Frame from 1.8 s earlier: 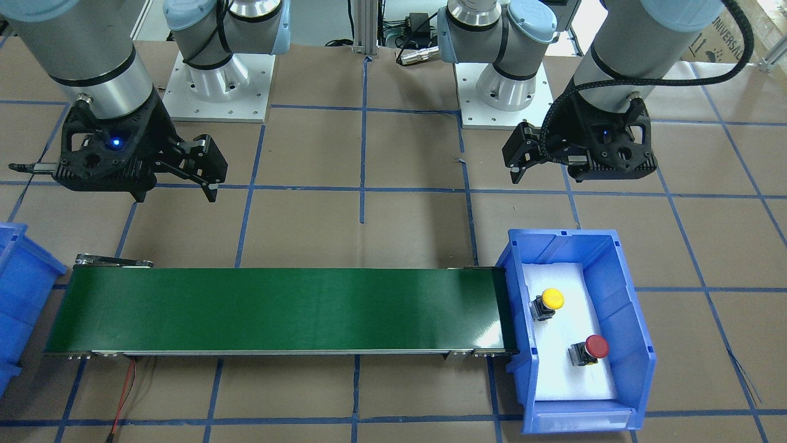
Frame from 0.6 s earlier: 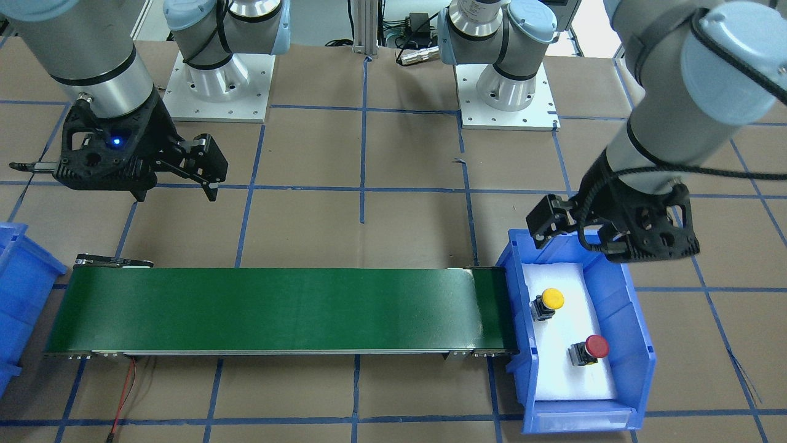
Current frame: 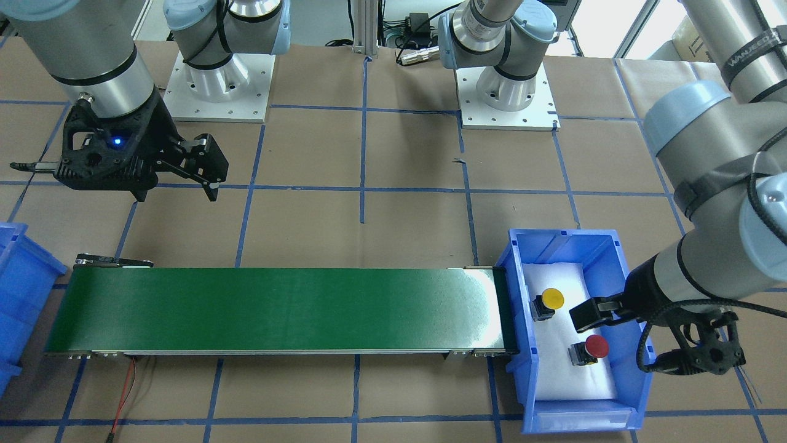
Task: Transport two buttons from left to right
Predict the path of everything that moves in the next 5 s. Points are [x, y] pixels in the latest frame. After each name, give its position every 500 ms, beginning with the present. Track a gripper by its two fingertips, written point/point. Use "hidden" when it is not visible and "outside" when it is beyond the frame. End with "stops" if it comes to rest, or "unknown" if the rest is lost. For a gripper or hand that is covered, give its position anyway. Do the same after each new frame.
red push button: [589, 351] [589, 351] [589, 351] [589, 351] [588, 349] [578, 339] [569, 328] [558, 319] [525, 320] [492, 320] [461, 321]
robot's left gripper: [633, 314]/[578, 323] [619, 331]/[568, 339] [614, 335]/[565, 342] [603, 341]/[560, 347] [592, 345]/[568, 348] [596, 347]/[577, 350] [607, 332]/[587, 335] [556, 305]/[539, 315] [508, 294]/[498, 310] [476, 297]/[470, 314] [459, 300]/[454, 317]

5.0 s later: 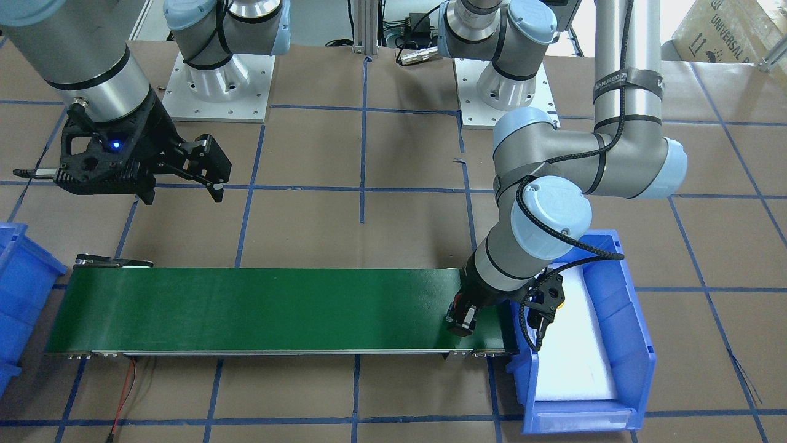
red push button: [461, 321] [454, 314] [446, 309] [438, 308] [429, 308] [421, 307] [413, 307] [405, 306] [396, 306] [387, 306] [378, 306]
robot's left gripper: [460, 300]/[454, 317] [459, 297]/[450, 324] [480, 286]/[462, 331] [547, 280]/[519, 317] [590, 277]/[553, 298] [592, 274]/[549, 282] [590, 287]/[547, 292] [587, 290]/[545, 296] [581, 293]/[539, 299] [569, 300]/[533, 306] [560, 298]/[534, 302]
robot's right gripper: [220, 196]/[157, 198] [219, 196]/[157, 197] [220, 196]/[158, 197] [219, 196]/[157, 197] [210, 195]/[145, 195] [203, 192]/[137, 191] [207, 162]/[143, 161] [213, 192]/[150, 191] [213, 210]/[151, 205] stops

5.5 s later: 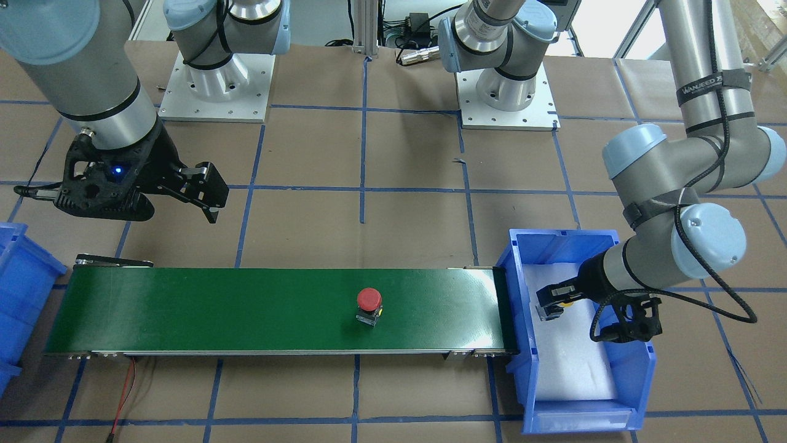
red push button: [369, 306] [361, 306] [353, 306] [345, 306] [336, 306] [327, 306] [318, 306] [310, 306] [301, 306] [293, 306] [285, 306]
yellow push button: [555, 304] [572, 297] [549, 287] [501, 276] [477, 291] [453, 306] [442, 309] [434, 307] [426, 306] [418, 306] [411, 306]
robot's left gripper: [560, 297]/[544, 300] [584, 288]/[567, 292] [569, 269]/[555, 280] [506, 266]/[495, 281] [458, 293]/[448, 309] [450, 300]/[442, 317] [451, 289]/[438, 318] [472, 275]/[447, 316] [532, 250]/[491, 281] [579, 205]/[524, 220] [589, 179]/[529, 178]
robot's right gripper: [214, 216]/[151, 212] [216, 217]/[153, 213] [218, 218]/[156, 214] [219, 216]/[157, 212] [218, 215]/[156, 212] [213, 213]/[149, 217] [214, 212]/[151, 222] [175, 216]/[115, 240] [134, 231]/[81, 270] [126, 240]/[89, 285] [140, 249]/[120, 295]

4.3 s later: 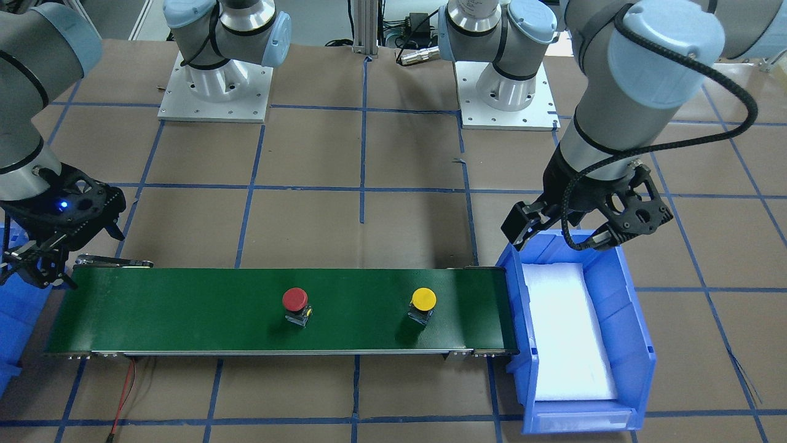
red push button: [296, 306] [289, 306] [281, 306] [272, 306] [263, 306] [254, 306] [245, 306] [236, 306] [228, 306] [220, 306] [212, 306]
yellow push button: [422, 306] [414, 306] [406, 305] [398, 305] [389, 305] [381, 305] [373, 306] [364, 306] [356, 306] [349, 306] [341, 306]
robot's left gripper: [564, 225]/[515, 248] [586, 184]/[526, 186] [588, 182]/[528, 180] [579, 186]/[520, 184] [578, 190]/[520, 188] [576, 187]/[518, 185] [572, 179]/[514, 176] stops
robot's right gripper: [121, 238]/[76, 281] [136, 245]/[111, 291] [144, 252]/[126, 299] stops

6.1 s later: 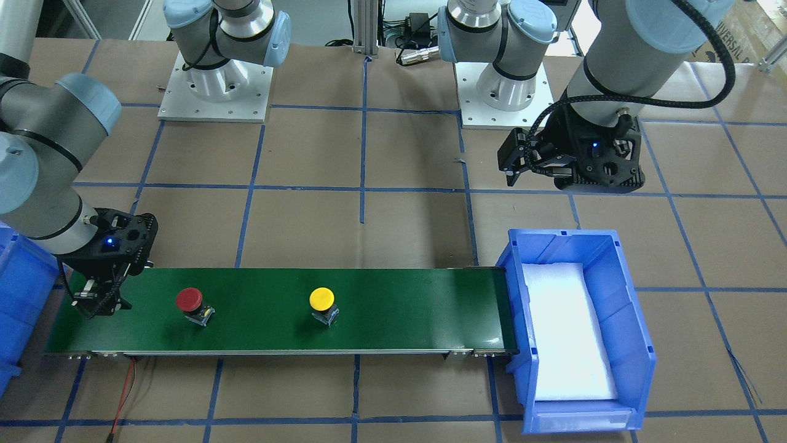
red push button: [194, 306] [185, 306] [177, 306] [170, 306] [161, 306] [153, 306] [146, 306] [138, 306] [130, 305] [69, 306] hidden
yellow push button: [323, 306] [314, 306] [306, 306] [299, 306] [291, 306] [283, 306] [276, 306] [268, 306] [260, 306] [251, 306] [244, 306]
robot's right gripper: [146, 256]/[129, 303] [142, 264]/[126, 311] [137, 273]/[119, 321] [137, 276]/[119, 324] [142, 274]/[124, 322] [146, 274]/[128, 322] [147, 275]/[129, 322] [147, 276]/[131, 323] [141, 294]/[134, 314] [100, 297]/[92, 317] outside

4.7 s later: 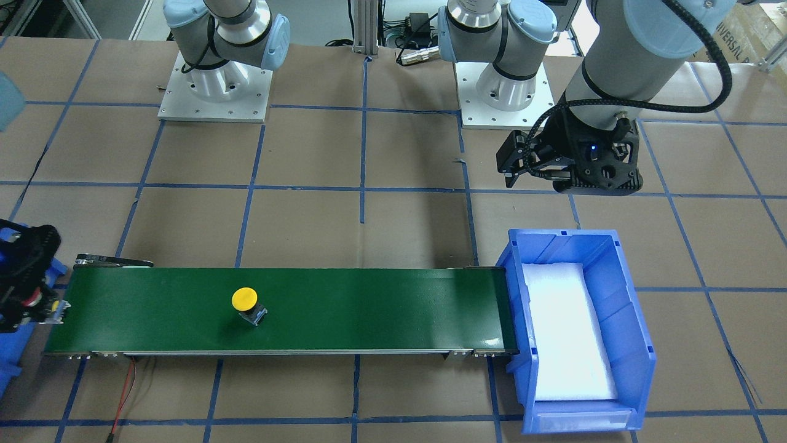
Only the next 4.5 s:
yellow push button: [248, 306] [241, 306] [234, 306] [226, 306] [217, 306] [210, 306] [203, 306] [196, 306] [189, 306] [181, 306]
robot's right gripper: [54, 296]/[44, 317] outside outside outside outside outside [23, 281]/[2, 338] [111, 292]/[91, 346] [141, 285]/[121, 336] [150, 278]/[128, 326]

